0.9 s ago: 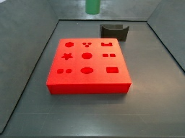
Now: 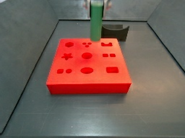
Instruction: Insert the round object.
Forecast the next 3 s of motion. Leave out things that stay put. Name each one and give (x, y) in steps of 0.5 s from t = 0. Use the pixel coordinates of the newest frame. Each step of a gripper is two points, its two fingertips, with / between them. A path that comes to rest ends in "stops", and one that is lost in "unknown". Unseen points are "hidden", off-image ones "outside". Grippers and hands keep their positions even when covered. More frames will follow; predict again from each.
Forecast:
green cylinder: (96, 21) (95, 39) (83, 39) (84, 41) (87, 46) (90, 51) (92, 55)
red block with shaped holes: (89, 65) (89, 65) (89, 65) (88, 65) (90, 65) (92, 66) (94, 66)
robot gripper: (90, 18)/(103, 18) (89, 36)/(102, 36) (76, 36)/(89, 35) (77, 39)/(90, 38) (80, 43)/(92, 43) (84, 49)/(96, 49) (86, 52)/(98, 52)

